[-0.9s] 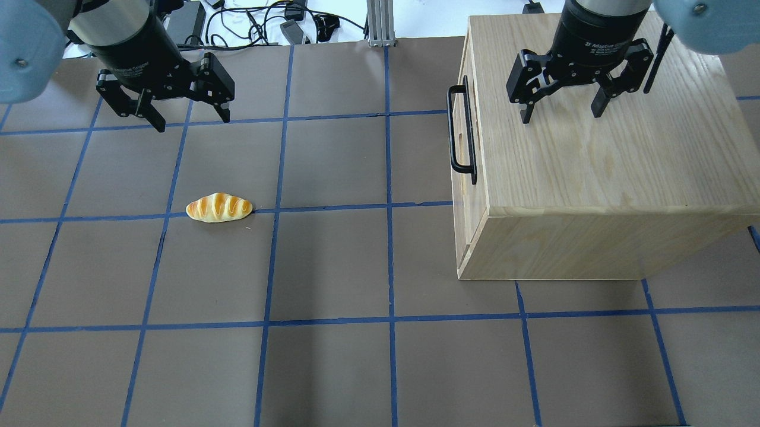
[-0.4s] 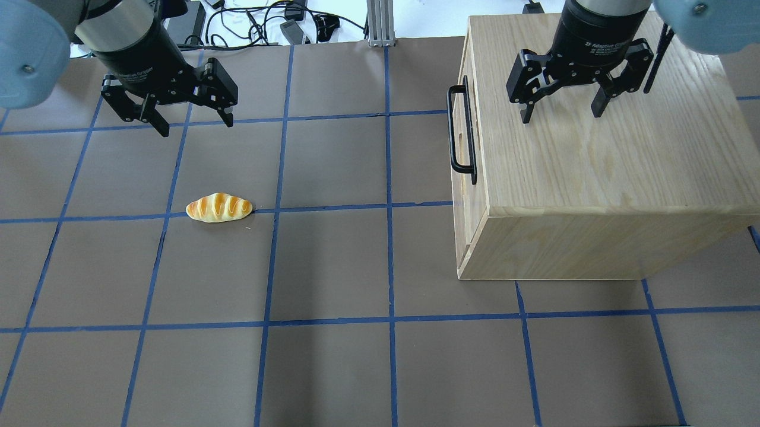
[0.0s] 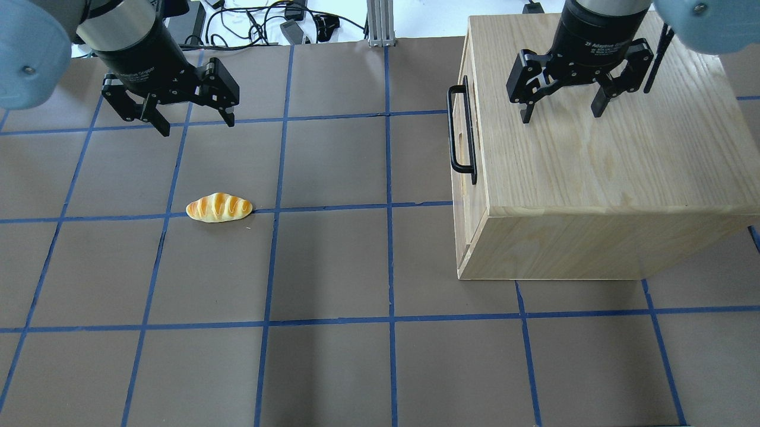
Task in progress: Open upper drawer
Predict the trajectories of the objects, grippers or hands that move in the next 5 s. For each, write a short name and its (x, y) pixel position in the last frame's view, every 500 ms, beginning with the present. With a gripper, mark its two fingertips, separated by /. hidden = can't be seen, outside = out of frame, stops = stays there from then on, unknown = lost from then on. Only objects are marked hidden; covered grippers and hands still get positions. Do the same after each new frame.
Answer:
robot's left gripper: (170, 132)/(230, 123) (166, 126)/(226, 116) (169, 121)/(228, 111) (195, 118)/(252, 101) (272, 122)/(325, 97) (342, 129)/(394, 107) (388, 137)/(438, 117) (404, 148)/(454, 129) (412, 150)/(460, 132) stops

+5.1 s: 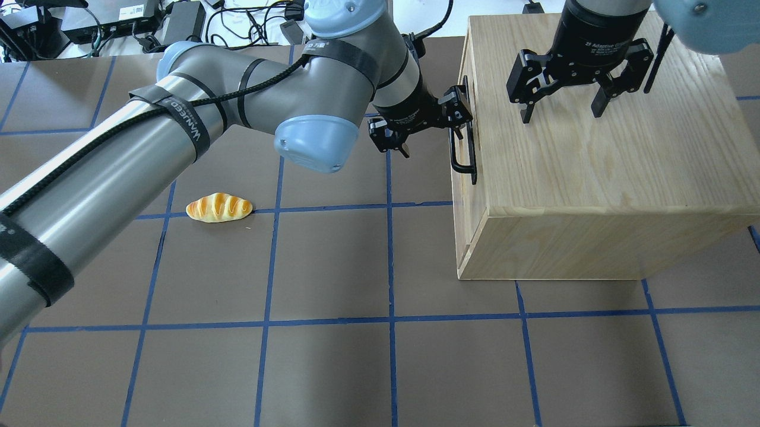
wooden drawer with black handle: (572, 139) (559, 139) (535, 139) (517, 139) (499, 139) (473, 139) (461, 139) (449, 139) stops
robot's left gripper: (404, 151)/(453, 135) (395, 145)/(443, 129) (367, 131)/(414, 113) (348, 125)/(394, 107) (329, 122)/(374, 104) (313, 117)/(358, 99) (304, 117)/(350, 100) (291, 114)/(336, 98) (285, 113)/(331, 96) (249, 104)/(301, 88) (188, 98)/(244, 82)

